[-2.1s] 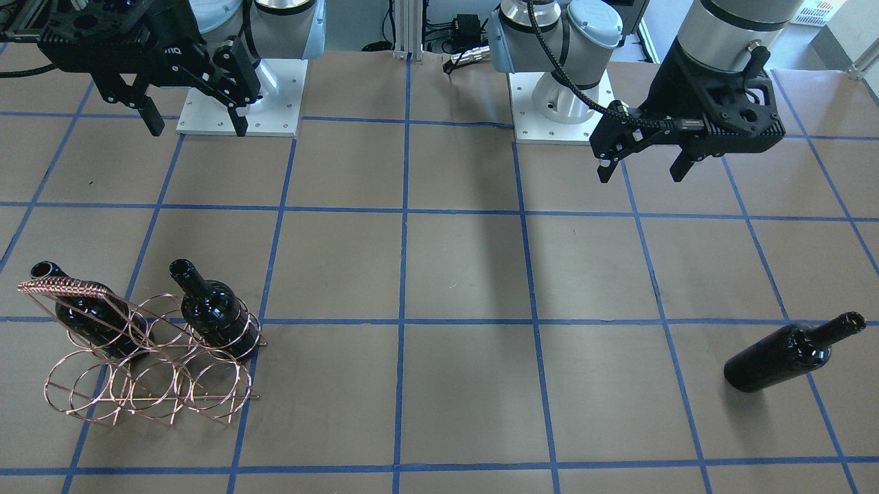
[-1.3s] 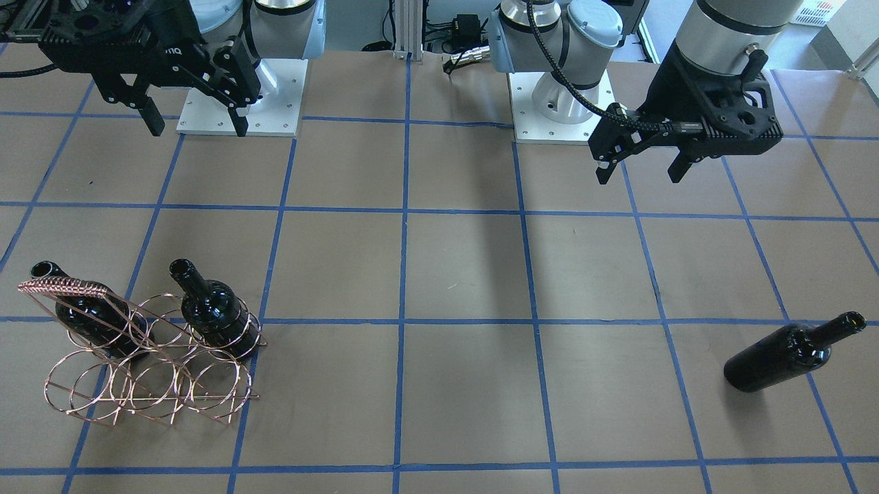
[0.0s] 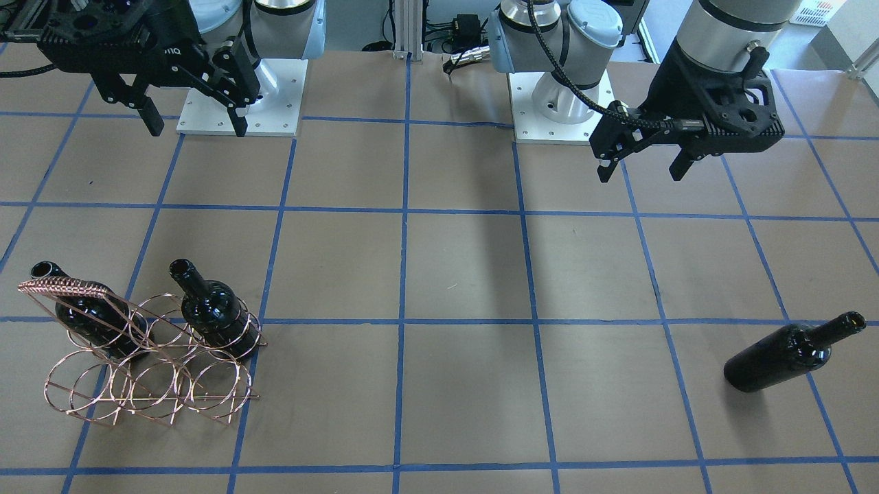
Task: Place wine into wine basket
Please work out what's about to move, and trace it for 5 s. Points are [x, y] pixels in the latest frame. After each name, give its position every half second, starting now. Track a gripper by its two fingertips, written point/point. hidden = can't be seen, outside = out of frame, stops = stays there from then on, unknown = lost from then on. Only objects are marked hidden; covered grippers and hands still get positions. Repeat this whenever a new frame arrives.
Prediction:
dark wine bottle: [788, 354] [788, 354] [788, 354] [788, 354] [788, 354] [788, 354] [788, 354] [788, 354] [788, 354] [787, 354] [749, 354]
robot's left gripper: [671, 175]/[606, 177] [672, 175]/[606, 177] [684, 178]/[618, 179] [773, 204]/[705, 205] [864, 238]/[798, 245] outside/[829, 295] outside/[823, 325] [864, 333]/[819, 336] [856, 338]/[819, 340] [845, 340]/[826, 341] [819, 338]/[799, 339]

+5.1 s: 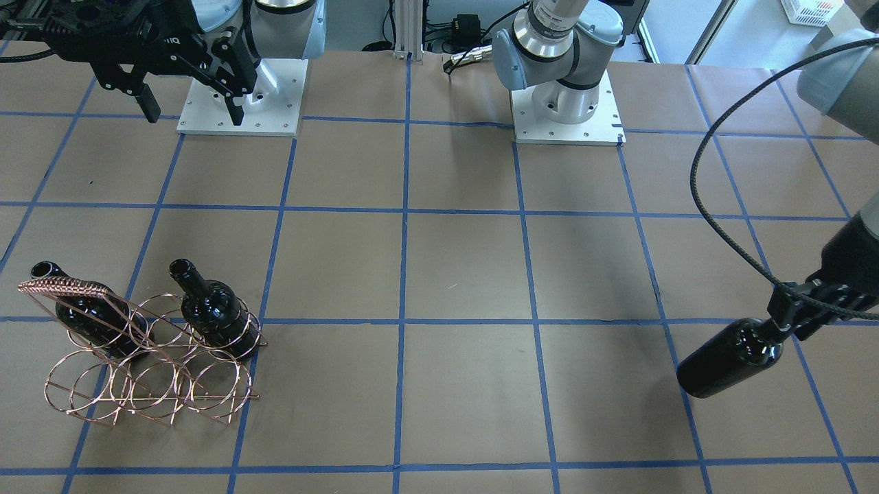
dark wine bottle: [736, 354] [621, 317] [537, 288] [515, 273] [494, 259] [486, 254] [480, 251] stops
robot's left gripper: [796, 333]/[776, 336] [665, 301]/[645, 303] [556, 263]/[536, 264] [522, 247]/[502, 247] [516, 242]/[497, 242] [512, 238]/[493, 238] [506, 237]/[487, 237] [519, 229]/[476, 229] [552, 218]/[492, 219] [660, 216]/[594, 220] [680, 202]/[614, 203]
robot's right gripper: [236, 126]/[158, 122] [237, 126]/[159, 123] [237, 126]/[159, 123] [237, 126]/[159, 123] [238, 126]/[160, 123] [237, 126]/[159, 123] [238, 126]/[160, 123] [238, 126]/[160, 123] [238, 126]/[161, 123] [239, 130]/[162, 128] [249, 134]/[174, 131]

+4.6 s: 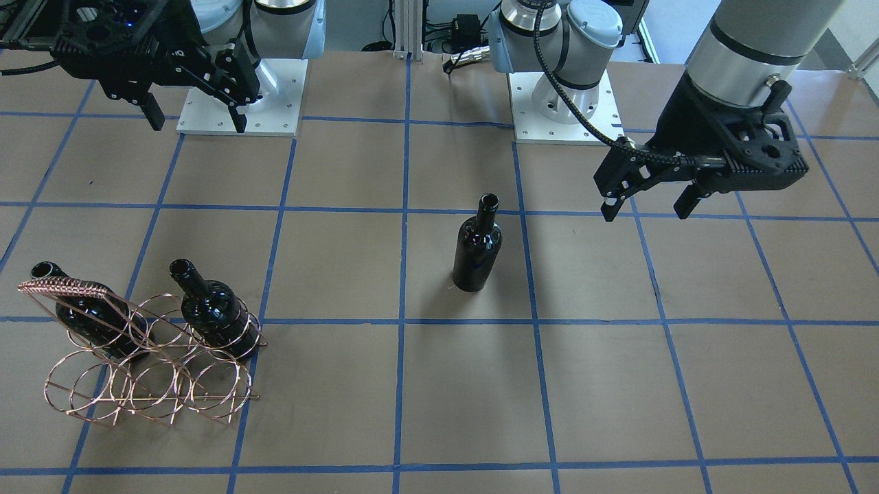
dark wine bottle: [477, 248] [477, 248] [477, 248] [477, 248] [477, 248] [477, 248] [477, 248] [477, 249] [477, 251] [406, 232] [332, 212]
robot's left gripper: [671, 214]/[605, 217] [680, 198]/[614, 199] [713, 180]/[645, 186] [726, 176]/[657, 182] [722, 176]/[653, 182] [717, 176]/[649, 181] stops
robot's right gripper: [240, 132]/[163, 129] [254, 135]/[179, 134] [372, 159]/[301, 161] [482, 175]/[420, 171] [517, 191]/[458, 182] [513, 204]/[457, 197] [507, 220]/[455, 212] [498, 223]/[467, 218] [491, 223]/[471, 220] [459, 220]/[438, 217] [348, 182]/[325, 180]

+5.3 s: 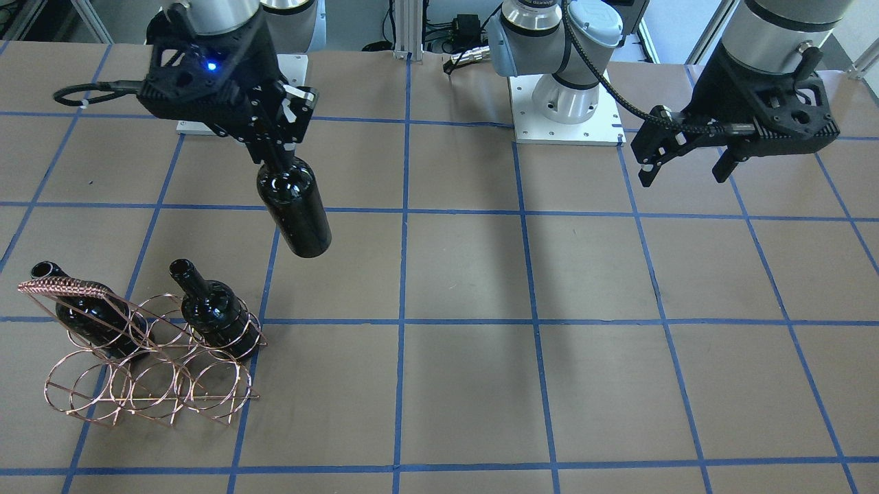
dark wine bottle: [291, 200] [204, 184] [157, 192] [130, 230] [116, 260] [120, 278] [125, 296] [133, 304] [142, 310] [149, 310] [151, 307]
robot's right gripper: [290, 164]/[265, 162] [181, 140]/[154, 139] [101, 140]/[72, 137] [79, 185]/[51, 182] [78, 232]/[49, 230] [83, 262]/[55, 260] [85, 276]/[57, 276] [93, 286]/[66, 285] [110, 301]/[84, 301] [123, 311]/[99, 311] [133, 308]/[86, 309]

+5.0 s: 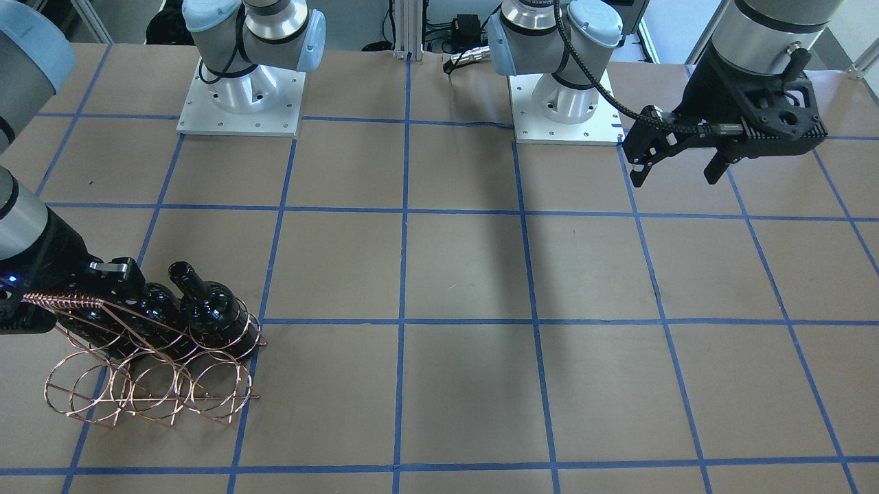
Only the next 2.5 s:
robot's right gripper: [133, 308]/[86, 309] [132, 285]/[56, 287] [152, 185]/[70, 187] [218, 140]/[139, 146] [242, 148]/[166, 155] [222, 155]/[143, 154]

